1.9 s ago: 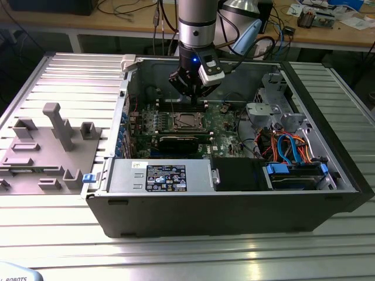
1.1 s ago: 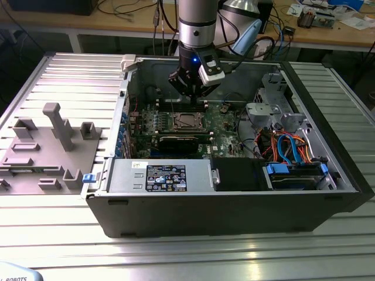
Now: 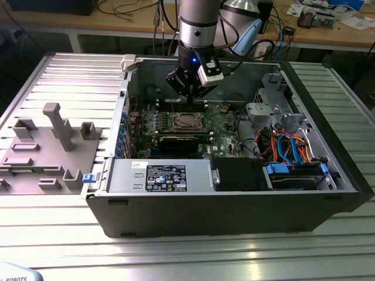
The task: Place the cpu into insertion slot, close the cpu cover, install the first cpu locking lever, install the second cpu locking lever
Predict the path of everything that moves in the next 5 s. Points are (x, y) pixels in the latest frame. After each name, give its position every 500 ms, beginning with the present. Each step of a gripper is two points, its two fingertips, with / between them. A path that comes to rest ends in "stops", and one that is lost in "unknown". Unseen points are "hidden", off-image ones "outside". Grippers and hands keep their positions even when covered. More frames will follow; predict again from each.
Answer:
gripper: (189, 107)/(189, 107) (189, 106)/(189, 106) (186, 106)/(186, 106) (184, 106)/(184, 106) (180, 106)/(180, 106) (178, 106)/(177, 106) (175, 106)/(175, 106) (174, 106)/(173, 106) (172, 105)/(172, 105) stops

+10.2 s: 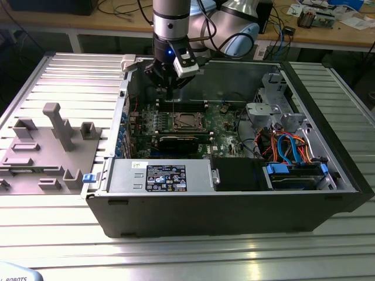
thin metal CPU locking lever: (173, 103) (174, 103) (174, 103) (176, 104) (179, 105) (182, 106) stops

